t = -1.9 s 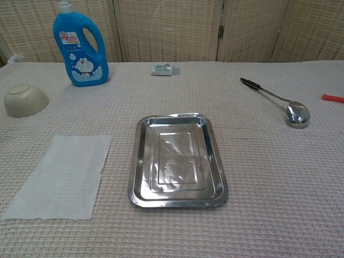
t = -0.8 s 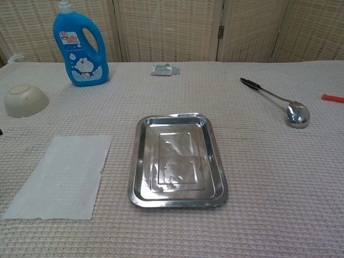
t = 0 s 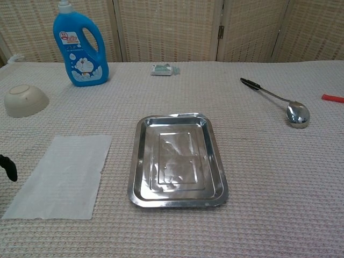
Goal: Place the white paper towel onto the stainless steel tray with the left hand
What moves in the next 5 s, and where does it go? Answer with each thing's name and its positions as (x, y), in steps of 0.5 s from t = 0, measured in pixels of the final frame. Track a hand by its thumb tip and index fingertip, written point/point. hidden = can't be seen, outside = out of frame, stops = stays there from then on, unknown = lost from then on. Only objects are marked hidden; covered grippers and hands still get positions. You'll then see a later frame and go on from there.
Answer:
white paper towel: (64, 177) (64, 177) (64, 177) (64, 177) (65, 177) (66, 175) (64, 158) (58, 126) (93, 117) (146, 88) (180, 114)
left robot hand: (0, 207)/(15, 180) (0, 217)/(18, 191) (0, 220)/(18, 192) (7, 222)/(24, 196) (15, 220)/(30, 197) (24, 206)/(34, 192) (23, 171)/(28, 164) (23, 120)/(27, 112) (72, 94)/(75, 87) (125, 61)/(127, 55) (146, 109)/(151, 107)

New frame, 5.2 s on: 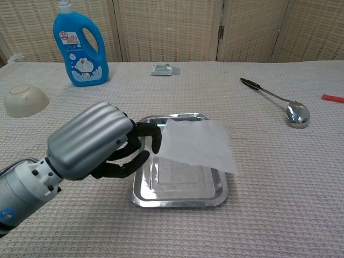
white paper towel: (191, 145) (216, 159) (216, 159) (216, 159) (216, 159) (216, 159) (211, 157) (200, 157) (186, 160) (179, 161) (177, 161)
left robot hand: (148, 153)/(155, 153) (154, 163)/(162, 164) (138, 156)/(167, 141) (153, 136)/(191, 124) (182, 155)/(209, 157) (189, 164)/(211, 167) (183, 171)/(204, 173) (168, 173)/(189, 176) (149, 170)/(168, 174) (138, 165)/(155, 171) (141, 156)/(163, 159)

